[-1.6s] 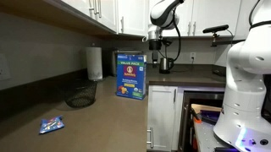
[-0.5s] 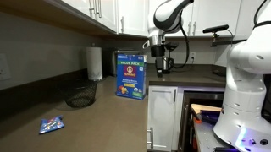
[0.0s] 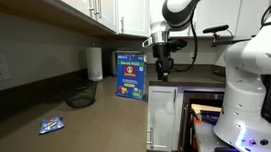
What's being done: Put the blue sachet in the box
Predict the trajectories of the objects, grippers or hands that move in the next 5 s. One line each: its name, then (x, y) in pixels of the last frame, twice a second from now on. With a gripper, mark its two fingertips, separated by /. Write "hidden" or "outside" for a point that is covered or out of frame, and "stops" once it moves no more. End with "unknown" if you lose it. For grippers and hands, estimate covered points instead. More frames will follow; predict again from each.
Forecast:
gripper: (160, 80)/(165, 82) (151, 83)/(160, 86) (128, 88)/(136, 94) (117, 93)/(125, 98) (117, 99)/(125, 105) (107, 109)/(117, 120) (92, 111)/(102, 123) (73, 108)/(80, 121) (59, 115)/(65, 128) (55, 119)/(60, 130) (54, 122)/(56, 128)

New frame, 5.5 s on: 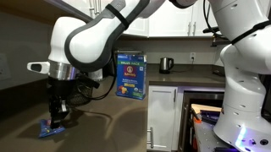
blue sachet: (50, 128) (63, 130) (80, 132) (80, 131) (80, 131) (80, 131) (78, 132) (79, 129) (92, 117) (103, 102) (109, 74)
gripper: (54, 127)/(54, 127) (67, 130)/(67, 130) (87, 126)/(88, 126) (96, 105)/(97, 106) (95, 105)/(101, 113) (82, 119)/(91, 132) (77, 129)/(83, 139) (77, 131)/(79, 135) (90, 127)/(92, 129) (103, 105)/(105, 107) (110, 77)/(111, 78)

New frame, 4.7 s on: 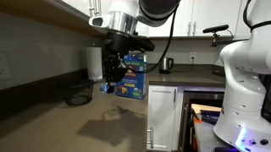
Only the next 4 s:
blue sachet: (108, 88) (111, 63) (116, 48) (122, 43) (127, 39) (130, 42) (133, 44) hidden hidden
gripper: (107, 92)/(109, 93) (111, 66)/(112, 67) (116, 51)/(116, 52) (122, 43)/(122, 43) (128, 41)/(127, 41) (132, 41)/(131, 42) (135, 46)/(134, 46) (133, 52)/(132, 52) (134, 52)/(129, 53)

